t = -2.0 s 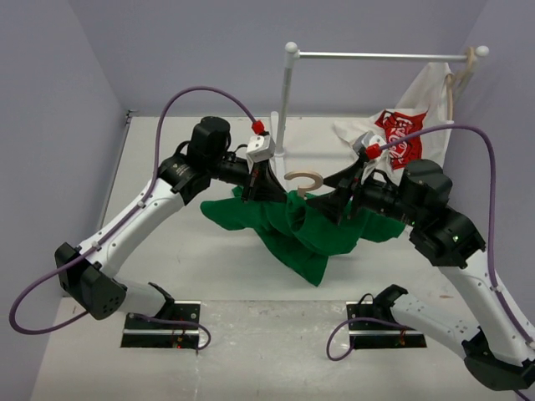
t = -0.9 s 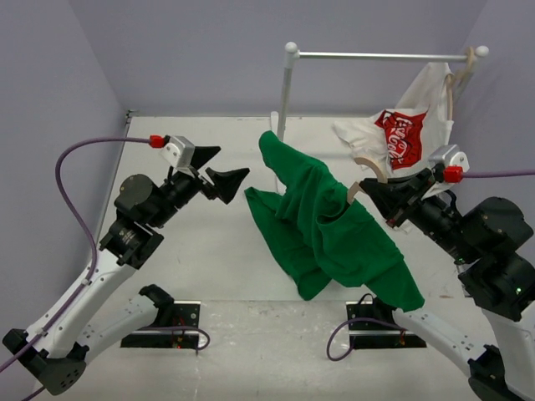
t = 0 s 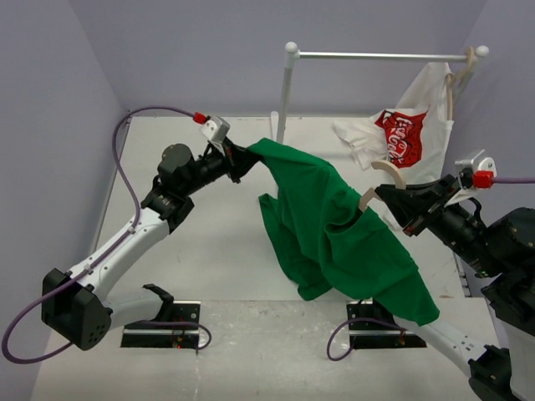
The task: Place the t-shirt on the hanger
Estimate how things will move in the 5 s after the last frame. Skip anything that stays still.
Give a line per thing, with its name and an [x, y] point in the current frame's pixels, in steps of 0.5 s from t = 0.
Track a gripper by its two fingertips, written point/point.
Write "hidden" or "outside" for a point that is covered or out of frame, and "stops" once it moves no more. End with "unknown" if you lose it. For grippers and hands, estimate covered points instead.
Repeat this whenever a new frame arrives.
green t-shirt: [339, 232] [339, 237] [336, 243] [319, 244] [309, 243] [308, 239] [274, 218] [262, 208] [265, 205] [260, 206] [257, 187]
wooden hanger: [355, 216] [360, 214] [347, 216] [325, 221] [316, 222] [315, 211] [279, 180] [264, 163] [262, 158] [256, 157] [255, 138]
robot's left gripper: [261, 153]/[261, 153] [209, 157]/[224, 153] [261, 139]/[265, 174] [328, 188]/[322, 205] [333, 202]/[331, 207] [330, 196]/[329, 196] [289, 156]/[289, 156] [281, 149]/[281, 149] [275, 141]/[275, 141] [268, 140]/[268, 141] [261, 87]/[261, 88]
robot's right gripper: [379, 185]/[380, 184] [390, 186]/[391, 186] [357, 185]/[358, 184] [332, 193]/[333, 191] [329, 194]/[329, 192] [330, 204]/[351, 178] [355, 205]/[383, 195] [362, 202]/[362, 202] [378, 198]/[379, 198] [370, 200]/[371, 200] [363, 192]/[391, 186]

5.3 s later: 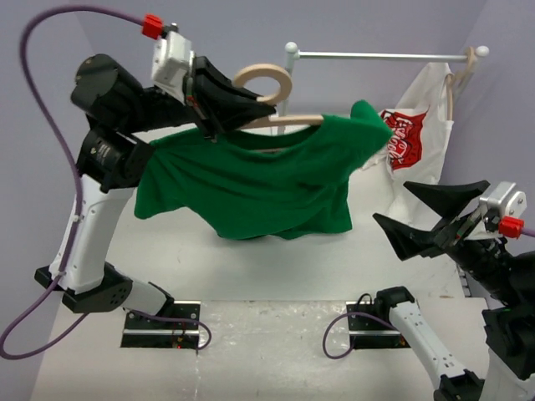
green t-shirt: [255, 173] [276, 220] [272, 217] [313, 212] [363, 199] [359, 183] [345, 156] [344, 162] stops
wooden hanger: [256, 123] [271, 189] [276, 188] [340, 171] [404, 144] [382, 116] [374, 94] [367, 92] stops
robot's left gripper: [275, 105]/[275, 105] [284, 178]/[283, 178] [290, 179]/[289, 180] [265, 96]/[285, 116] [185, 146]/[218, 157] [194, 197]/[223, 210] [194, 200]/[222, 213] [189, 199]/[218, 210] [148, 202]/[179, 195] [139, 202]/[171, 193] [133, 201]/[166, 193]
robot's right gripper: [376, 209]/[405, 180] [351, 224]/[365, 195] [325, 214]/[326, 213] [359, 211]/[360, 210] [427, 187]/[429, 187] [377, 144]/[378, 145] [370, 119]/[372, 119] [361, 128]/[364, 128] [363, 132]/[395, 139] [389, 198]/[424, 201] [382, 211]/[415, 214]

